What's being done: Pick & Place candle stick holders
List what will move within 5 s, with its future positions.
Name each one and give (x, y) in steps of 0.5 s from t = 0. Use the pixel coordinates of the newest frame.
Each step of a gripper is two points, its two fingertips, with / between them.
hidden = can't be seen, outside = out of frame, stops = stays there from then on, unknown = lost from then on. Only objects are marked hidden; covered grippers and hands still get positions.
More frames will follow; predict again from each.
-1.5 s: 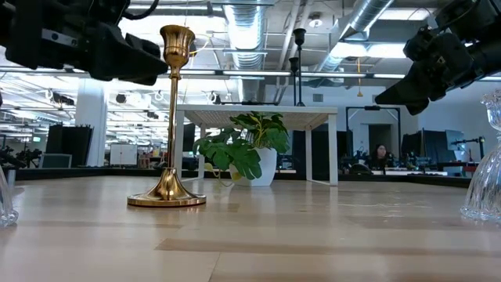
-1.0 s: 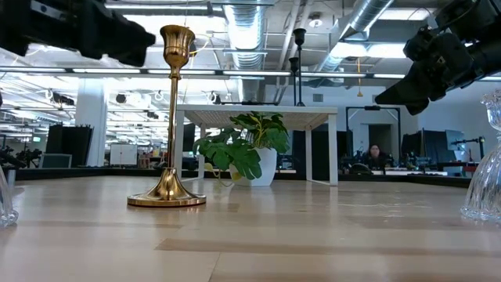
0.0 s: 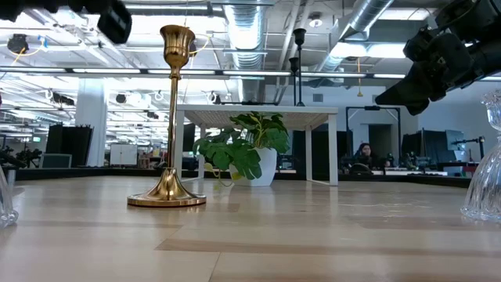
robot's right gripper: (376, 101)/(376, 101) (378, 106)/(378, 106) (380, 109)/(380, 109) (380, 109)/(380, 109) (378, 110)/(378, 110) (378, 109)/(378, 109) (384, 118)/(384, 118) stops

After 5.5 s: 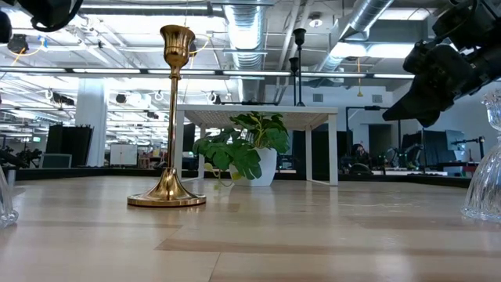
gold candlestick holder: hidden hidden (88, 55) (119, 56) (151, 56) (182, 57) (190, 57) (198, 57) (205, 54) (211, 45) (215, 33)
robot's left gripper: outside outside outside (135, 47)/(135, 46) (131, 41)/(132, 39) (155, 14)/(156, 13) (170, 15)/(171, 13) (175, 14)/(175, 12) (175, 11)/(176, 8) outside outside
robot's right gripper: (384, 118)/(384, 118) (383, 117)/(383, 117) (377, 105)/(377, 105) (357, 86)/(357, 86) (329, 72)/(329, 72) (266, 79)/(266, 79) (223, 61)/(222, 67) (208, 76)/(208, 80) (208, 78)/(208, 78) (213, 71)/(213, 71) (217, 55)/(217, 55)

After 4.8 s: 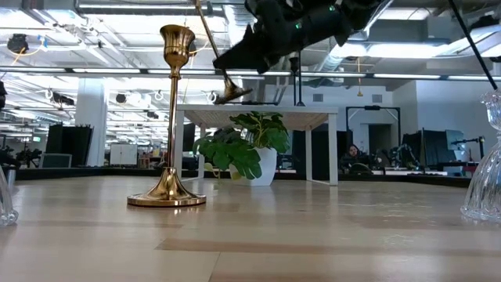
gold candlestick holder: (214, 39) (217, 24) (222, 23) (252, 21) (248, 22) (239, 21) (237, 23) stops
robot's left gripper: outside (175, 2)/(175, 2) (164, 24)/(164, 24) (183, 27)/(183, 27) (217, 18)/(217, 18) (223, 17)/(223, 10) (232, 7)/outside (241, 10)/outside outside outside outside
robot's right gripper: (217, 65)/(217, 65) (218, 49)/(218, 49) (225, 48)/(225, 48) (257, 36)/(257, 36) (240, 48)/(240, 48) (236, 47)/(236, 47) (234, 48)/(234, 48) (235, 49)/(235, 49) (235, 52)/(235, 52) (235, 50)/(235, 50) (235, 47)/(235, 48)

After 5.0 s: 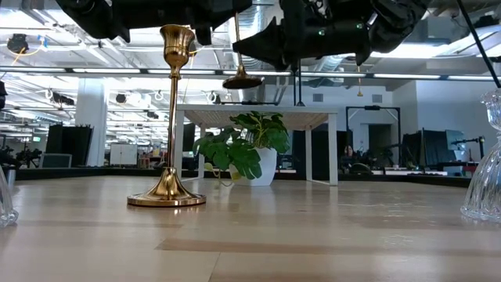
gold candlestick holder: (237, 26) (227, 29) (226, 36) (235, 49) (245, 62) (255, 74) (257, 77) stops
robot's left gripper: outside (245, 8)/(245, 7) (226, 11)/(226, 10) (236, 21)/(236, 21) (253, 48)/(254, 47) (263, 68)/(263, 68) (264, 68)/(264, 68) (265, 74)/(266, 74) (264, 75)/(267, 73) (261, 80)/(269, 74) (243, 63)/(251, 57)
robot's right gripper: (235, 47)/(235, 48) (263, 29)/(262, 35) (311, 43)/(311, 43) (343, 83)/(343, 83) (364, 100)/(364, 100) stops

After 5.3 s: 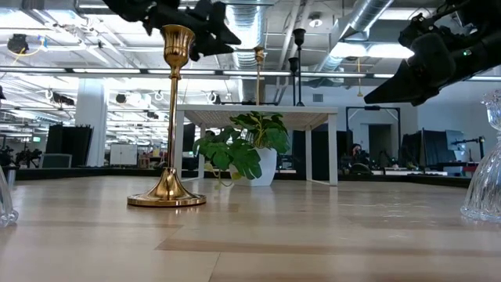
gold candlestick holder: (171, 117) (171, 117) (171, 117) (171, 117) (171, 117) (171, 117) (171, 117) (171, 117) (171, 117) (175, 107) (192, 64)
robot's left gripper: (232, 53)/(238, 46) (209, 37)/(209, 28) (167, 76)/(167, 75) (146, 65)/(145, 65) (134, 94)/(133, 93) (129, 94)/(128, 94) (160, 120)/(154, 119) (180, 132)/(146, 118) (199, 145)/(166, 131) (184, 140)/(178, 136) (198, 76)/(197, 75)
robot's right gripper: (365, 100)/(365, 100) (365, 93)/(365, 93) (363, 87)/(363, 87) (362, 84)/(362, 84) (361, 81)/(361, 81) (361, 82)/(361, 82) (361, 82)/(361, 82) (361, 82)/(361, 82) (362, 84)/(362, 84) (362, 84)/(362, 84) (363, 88)/(363, 88)

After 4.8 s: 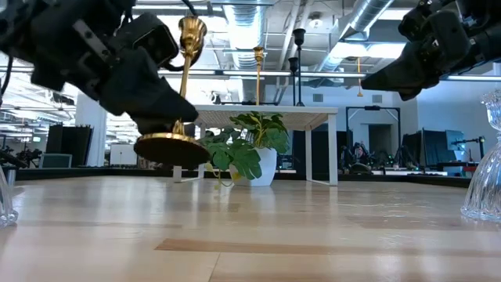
gold candlestick holder: (180, 92) (209, 23) (232, 36) (256, 48) (259, 67) (259, 70) (259, 73) stops
robot's left gripper: (192, 100)/(191, 97) (218, 31)/(217, 30) (247, 40)/(248, 39) (260, 62)/(260, 62) (262, 79)/(263, 78) (262, 94)/(263, 94) (260, 99)/(262, 98) (257, 98)/(264, 96) (237, 81)/(246, 77) (200, 68)/(204, 61) (186, 55)/(186, 55)

